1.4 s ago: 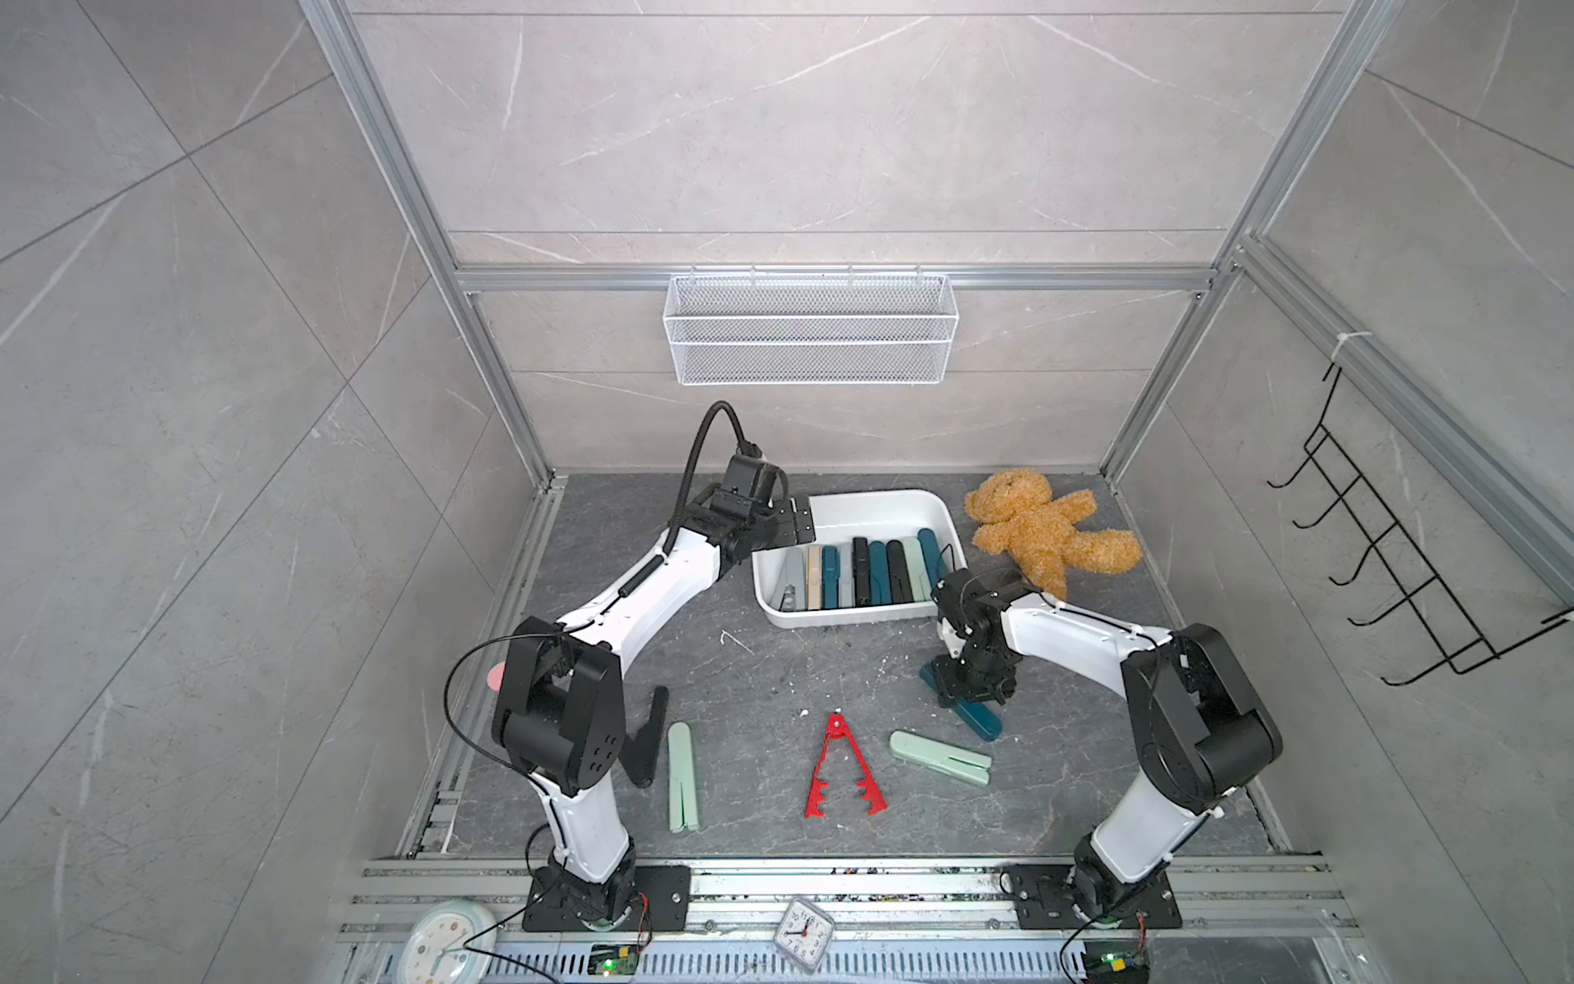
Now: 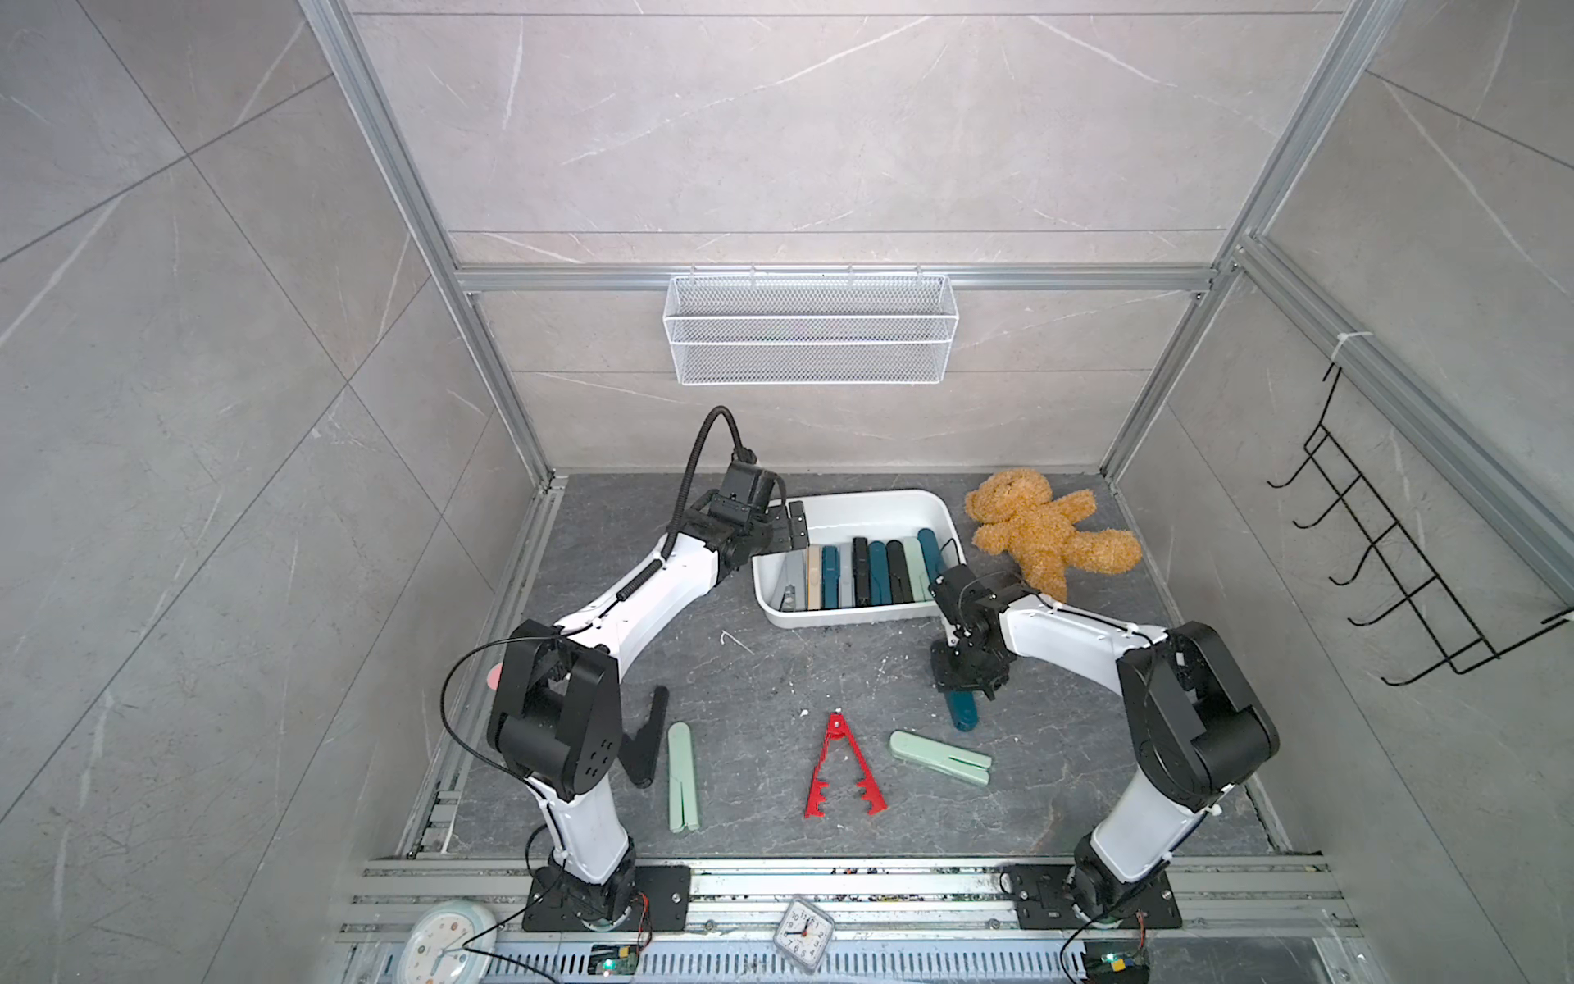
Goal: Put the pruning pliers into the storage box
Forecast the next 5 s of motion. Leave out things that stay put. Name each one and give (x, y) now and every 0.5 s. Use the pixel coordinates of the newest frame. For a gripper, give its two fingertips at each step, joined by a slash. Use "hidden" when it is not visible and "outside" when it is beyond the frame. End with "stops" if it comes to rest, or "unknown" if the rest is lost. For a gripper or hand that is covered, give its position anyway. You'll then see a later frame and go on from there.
teal pruning pliers: (957, 689) (955, 669) (953, 649) (950, 626) (944, 597) (938, 569) stops
robot's left gripper: (743, 533)/(800, 524) (737, 535)/(795, 526) (725, 543)/(782, 532) (724, 548)/(781, 537) (719, 551)/(776, 540) (714, 554)/(771, 543) stops
robot's right gripper: (941, 686)/(968, 684) (948, 673)/(967, 673) (941, 646)/(961, 647) (939, 616)/(958, 617) (932, 561)/(951, 560) (928, 551)/(946, 549) (932, 565)/(949, 562) (926, 563)/(955, 558) (933, 568)/(972, 563) (925, 647)/(960, 628) (904, 730)/(926, 696)

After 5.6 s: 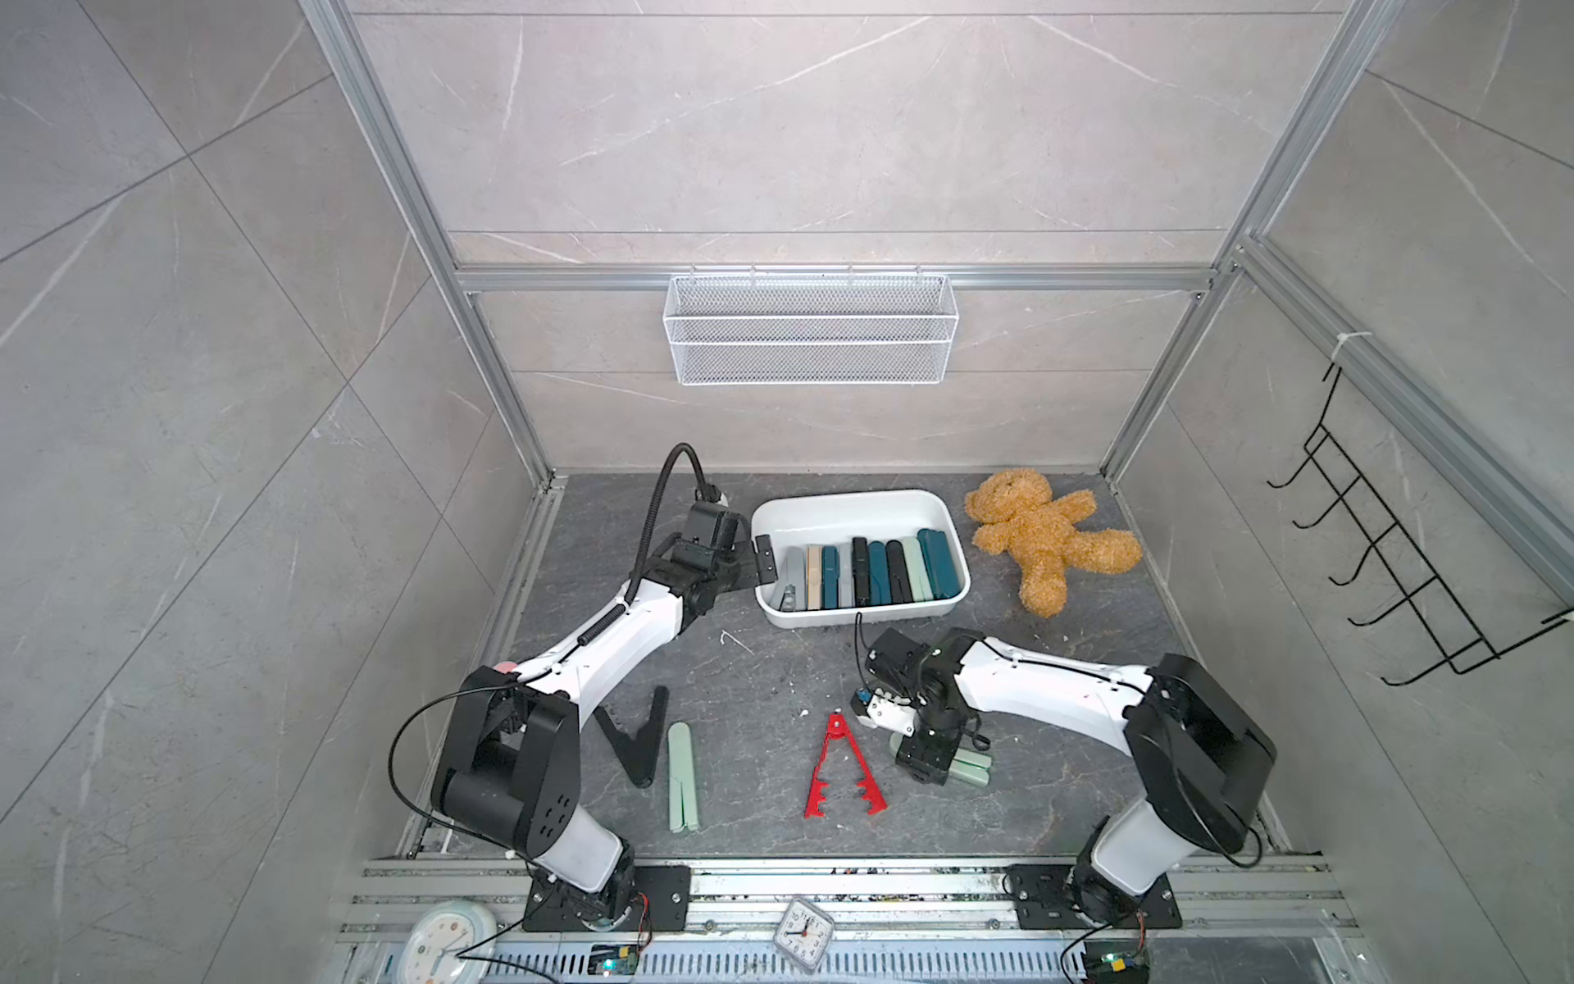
mint green pruning pliers: (940, 758) (940, 757) (940, 755) (915, 664) (908, 566) stops
robot's left gripper: (710, 565)/(767, 554) (702, 567)/(761, 557) (702, 569)/(761, 559) (704, 569)/(762, 559) (709, 570)/(767, 561) (709, 571)/(767, 562) (709, 572)/(768, 564) (710, 574)/(769, 566) (711, 573)/(770, 566) (723, 578)/(783, 574) (730, 591)/(791, 587)
robot's right gripper: (921, 780)/(935, 742) (938, 779)/(946, 755) (937, 765)/(945, 746) (907, 674)/(921, 661) (895, 570)/(913, 565) (906, 551)/(923, 549) (910, 562)/(928, 561) (912, 573)/(934, 571) (909, 558)/(937, 556) (922, 545)/(957, 545) (923, 572)/(963, 572)

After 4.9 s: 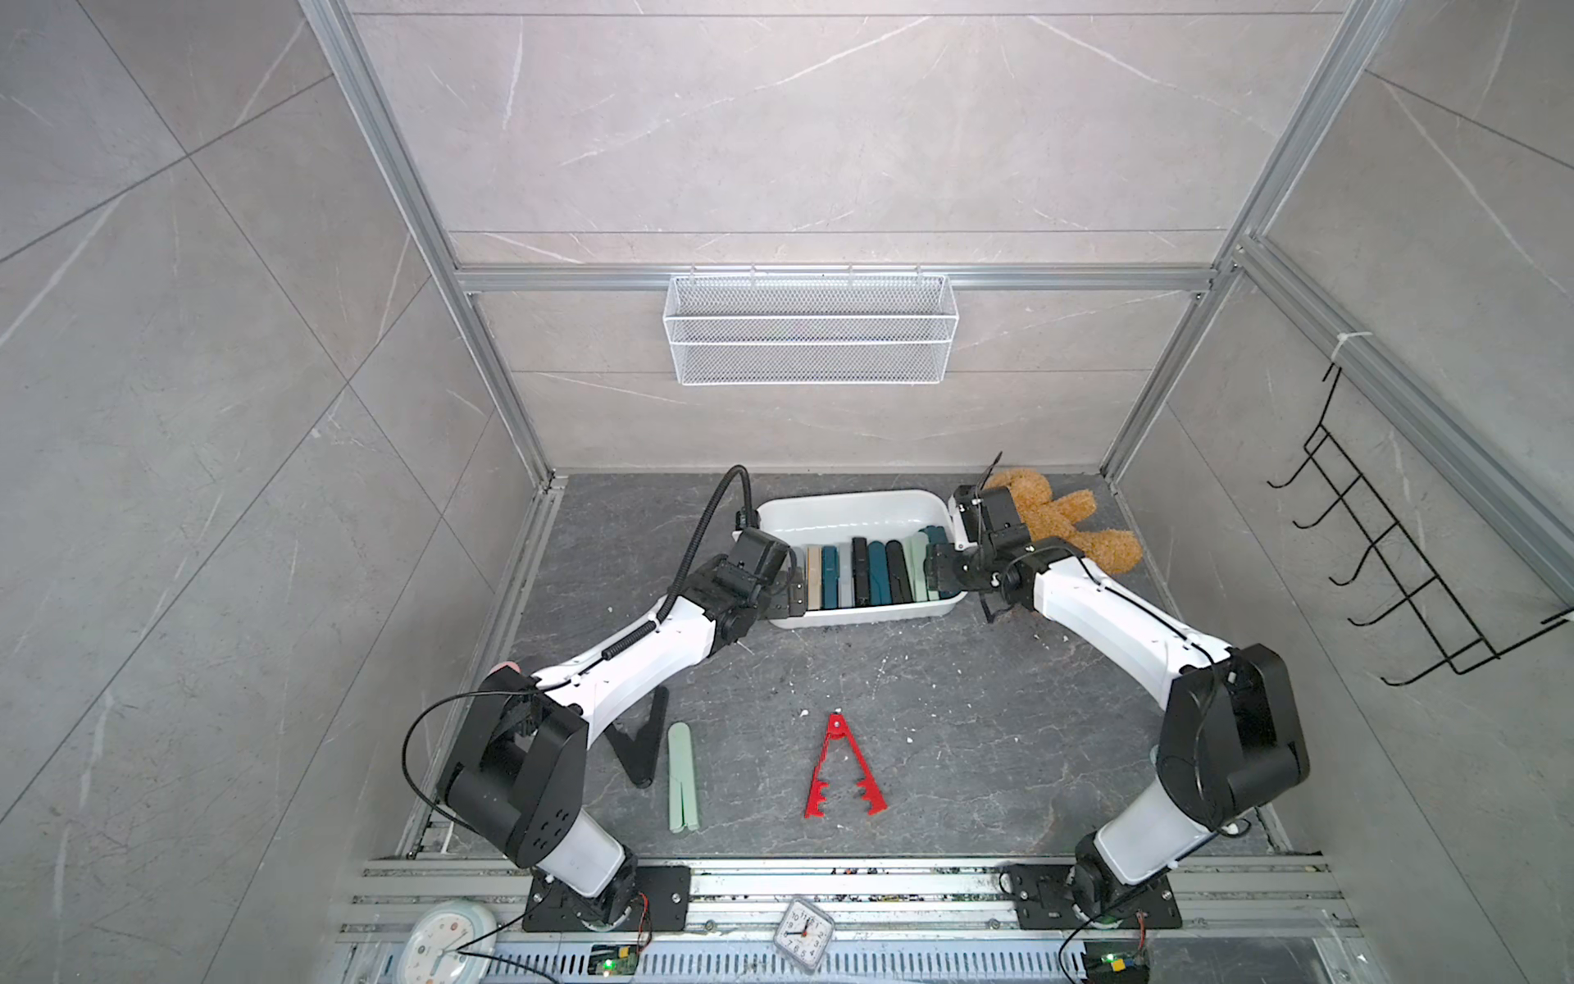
mint green pruning pliers: (681, 777) (681, 777) (681, 777) (683, 777) (698, 769) (738, 732) (771, 683) (798, 632) (826, 581) (861, 557) (868, 565)
robot's left gripper: (732, 589)/(792, 585) (694, 648)/(755, 632) (662, 725)/(720, 698) (661, 763)/(706, 737) (685, 755)/(710, 742) (727, 705)/(745, 699) (742, 686)/(770, 680) (754, 667)/(772, 664) (809, 553)/(827, 551) (862, 525)/(879, 523) (864, 542)/(880, 541)
robot's right gripper: (925, 567)/(966, 567) (910, 595)/(946, 594) (911, 592)/(948, 591) (911, 588)/(950, 586) (913, 589)/(951, 588) (916, 589)/(955, 589) (922, 594)/(962, 594) (929, 597)/(969, 598) (934, 589)/(973, 596) (958, 591)/(995, 601) (965, 590)/(1002, 602)

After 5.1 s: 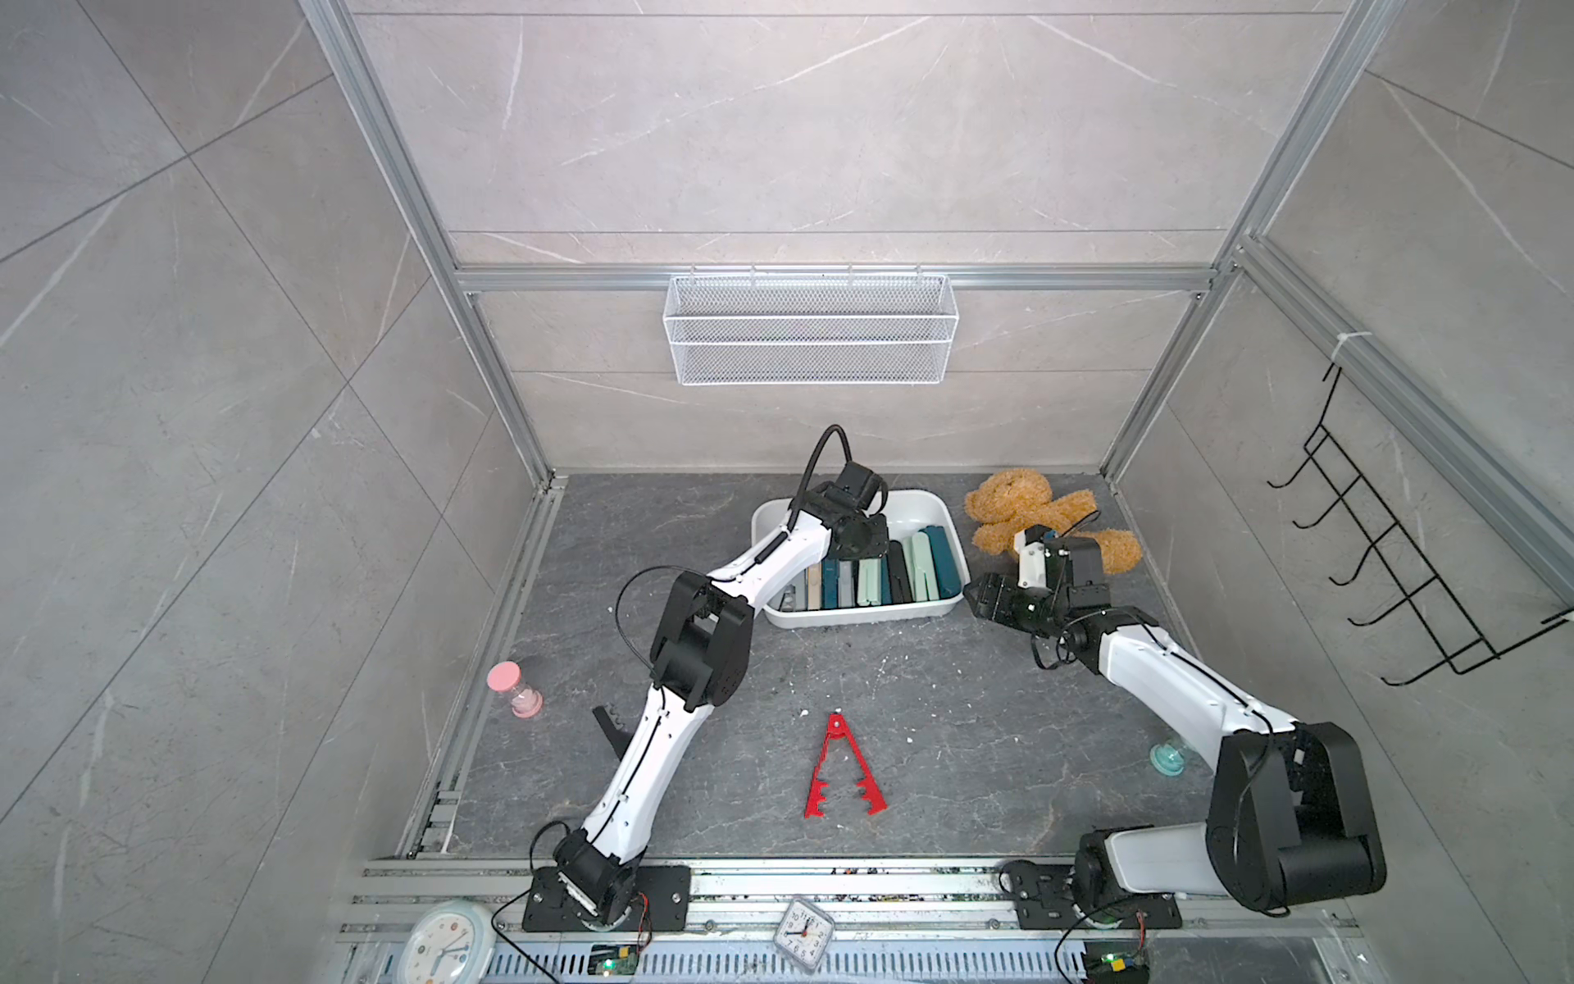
robot's left gripper: (865, 546)/(881, 545) (878, 555)/(893, 551) (893, 559)/(907, 554) (891, 560)/(915, 552) (892, 560)/(913, 553) (894, 554)/(909, 549) (874, 543)/(892, 540) (878, 550)/(894, 547) (880, 556)/(897, 552) (874, 557)/(904, 551) (867, 541)/(910, 531)
robot's right gripper: (965, 590)/(1001, 602) (966, 596)/(1001, 609) (967, 601)/(1002, 615) (967, 602)/(1001, 616) (964, 607)/(996, 620) (962, 608)/(995, 622) (958, 612)/(990, 625) (957, 612)/(989, 626) (957, 613)/(989, 627) (958, 610)/(989, 624) (929, 566)/(963, 577)

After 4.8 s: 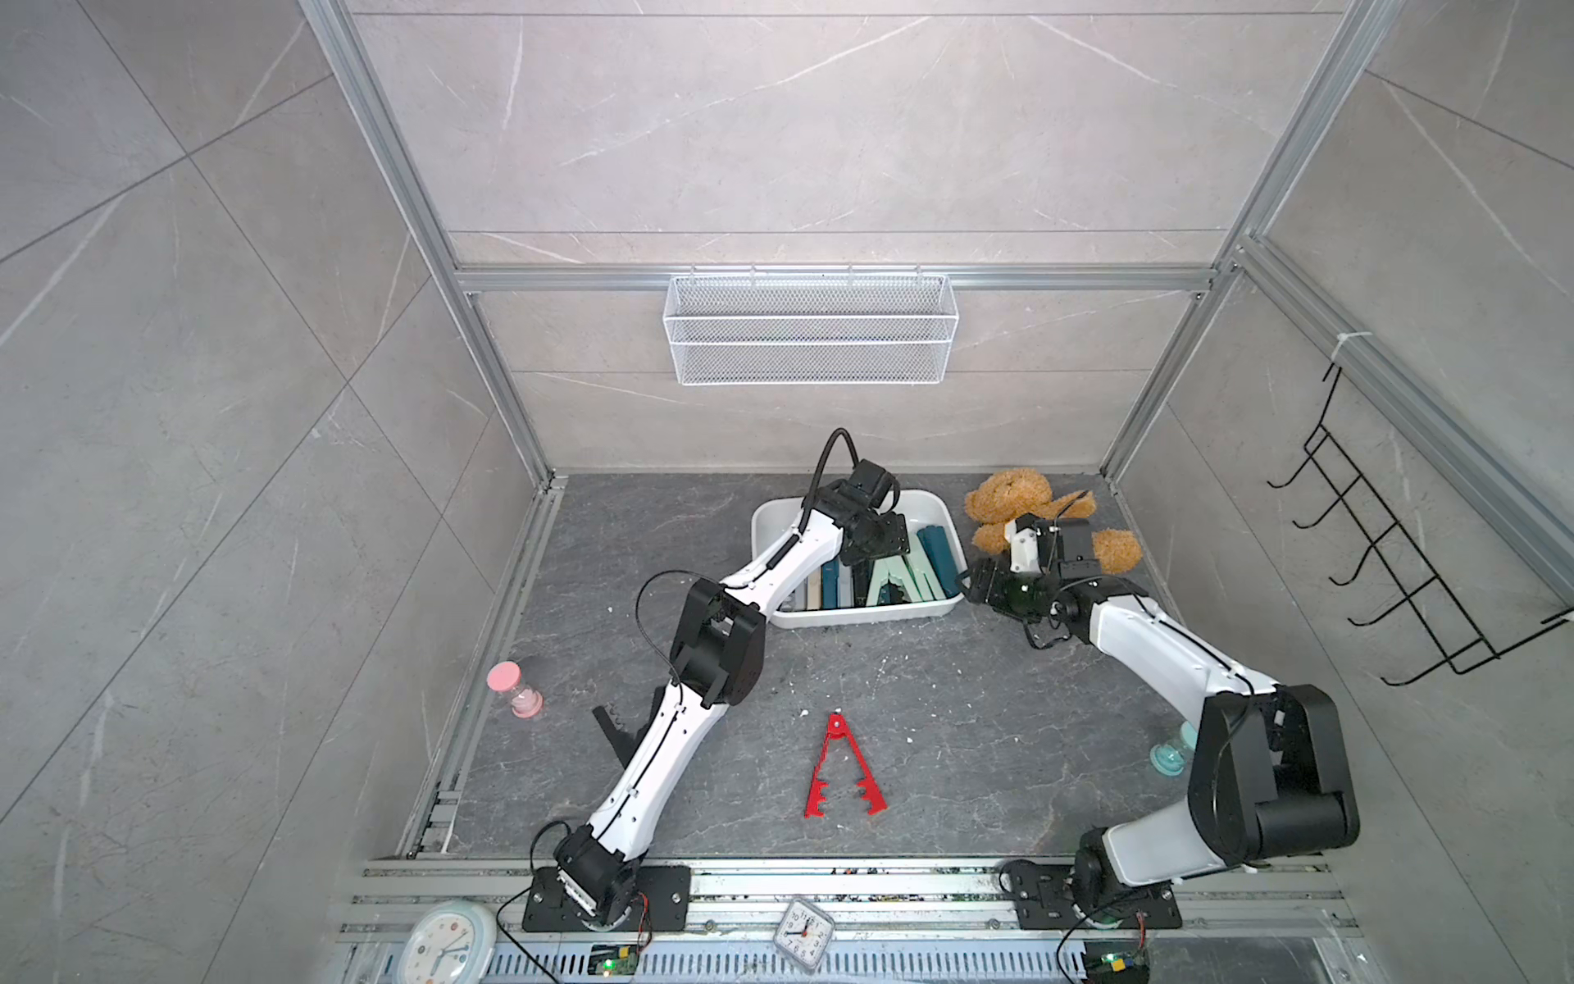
robot's left gripper: (872, 553)/(909, 545) (830, 509)/(879, 494) (714, 549)/(765, 526) (690, 569)/(740, 543) (681, 568)/(730, 541) (669, 584)/(714, 554) (652, 614)/(694, 583) (649, 618)/(692, 586) (646, 617)/(689, 585) (629, 640)/(676, 605) (615, 678)/(665, 641)
robot's right gripper: (956, 581)/(987, 594) (890, 564)/(926, 574) (866, 561)/(905, 566) (867, 566)/(904, 567) (875, 569)/(897, 569) (872, 558)/(891, 558) (887, 560)/(904, 561) (886, 562)/(903, 562) (887, 562)/(905, 562) (887, 563)/(912, 564) (884, 539)/(916, 541)

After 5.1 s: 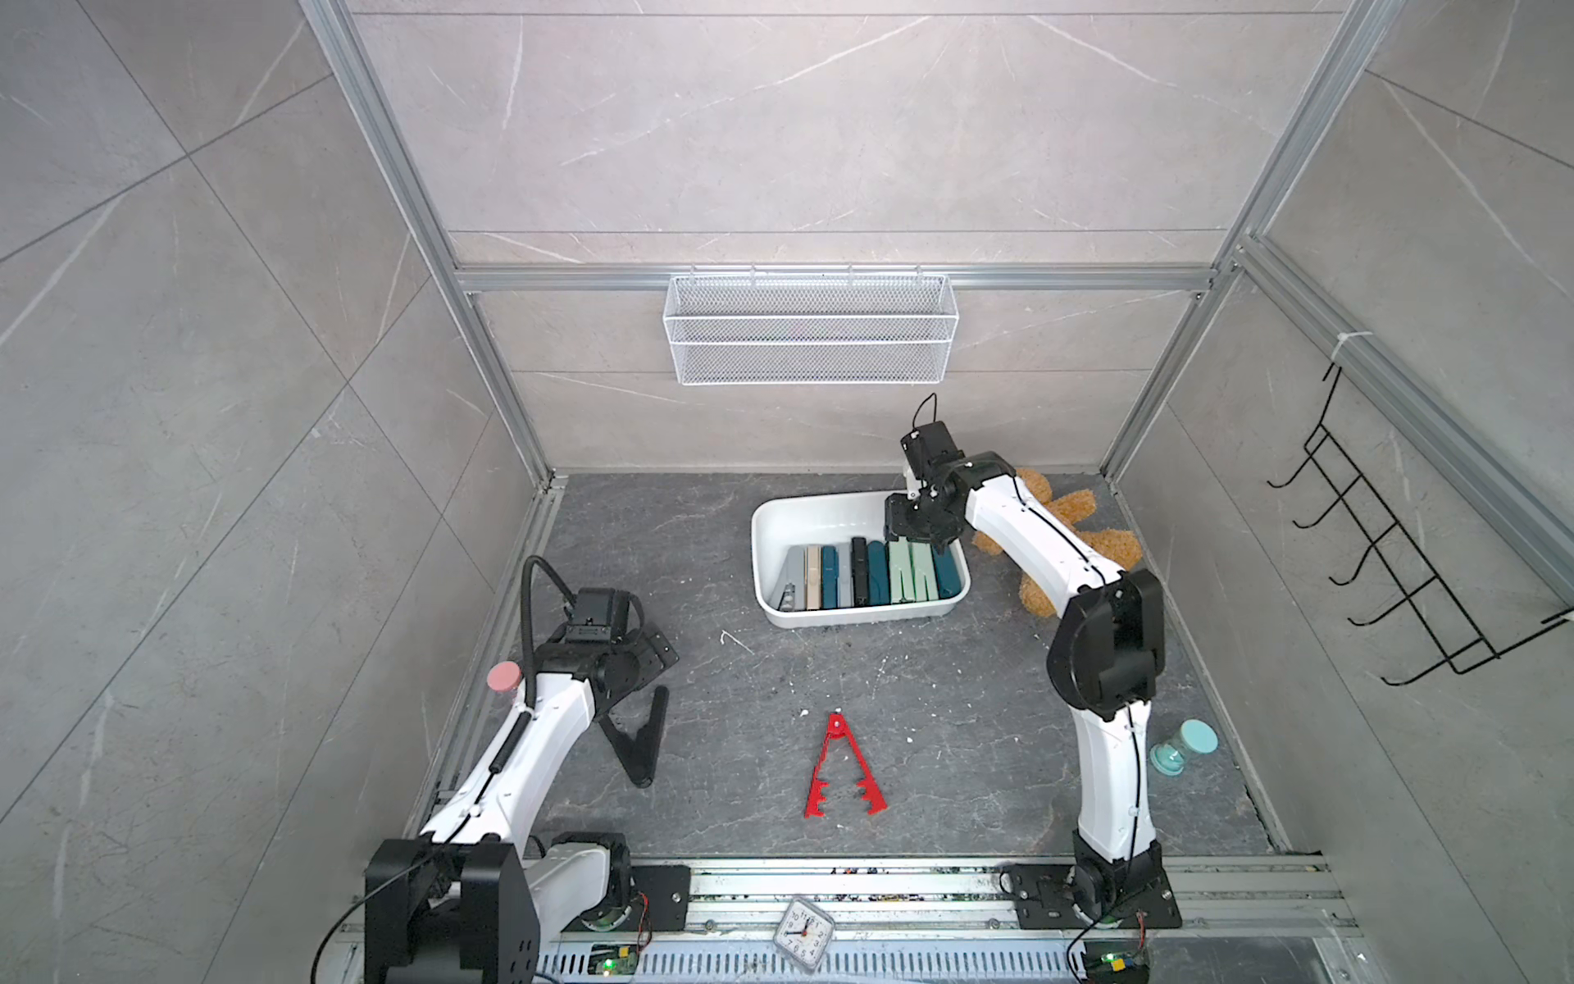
black pruning pliers: (634, 740) (634, 740) (642, 743) (669, 721) (691, 681) (707, 660) (738, 613) (769, 567) (810, 535) (856, 532) (857, 548)
robot's left gripper: (611, 693)/(662, 653) (630, 716)/(670, 689) (659, 703)/(677, 695) (678, 685)/(688, 681) (706, 638)/(709, 637) (712, 627)/(713, 627) (718, 596)/(719, 595) (748, 530)/(750, 529) (818, 489)/(820, 488) (866, 496)/(868, 495) (864, 512)/(865, 511)
robot's right gripper: (886, 532)/(920, 535) (904, 540)/(939, 544) (919, 535)/(953, 543) (939, 543)/(972, 552) (950, 552)/(983, 563) (948, 552)/(980, 563) (945, 562)/(976, 573) stops

